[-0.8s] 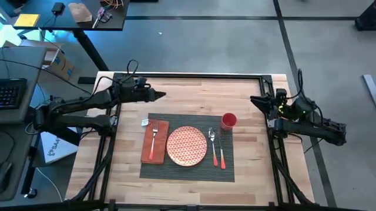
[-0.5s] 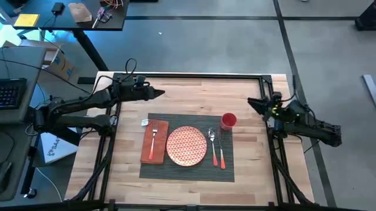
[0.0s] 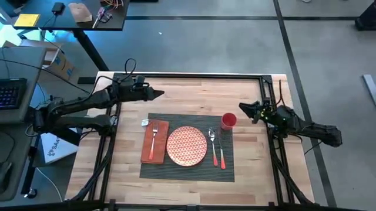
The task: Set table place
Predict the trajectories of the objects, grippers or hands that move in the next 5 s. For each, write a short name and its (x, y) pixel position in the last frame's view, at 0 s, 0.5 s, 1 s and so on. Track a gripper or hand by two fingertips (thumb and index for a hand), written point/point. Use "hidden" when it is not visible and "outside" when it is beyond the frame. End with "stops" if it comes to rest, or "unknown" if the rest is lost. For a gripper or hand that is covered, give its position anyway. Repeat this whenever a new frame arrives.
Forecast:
left gripper: (164, 91)/(164, 93) (156, 92)/(156, 94) (143, 96)/(144, 98) (146, 100)/(147, 101) (146, 100)/(147, 101) (149, 105)/(149, 107) stops
human hand: outside outside outside outside outside outside outside outside outside (0, 181)/(4, 178) (0, 175)/(5, 171)

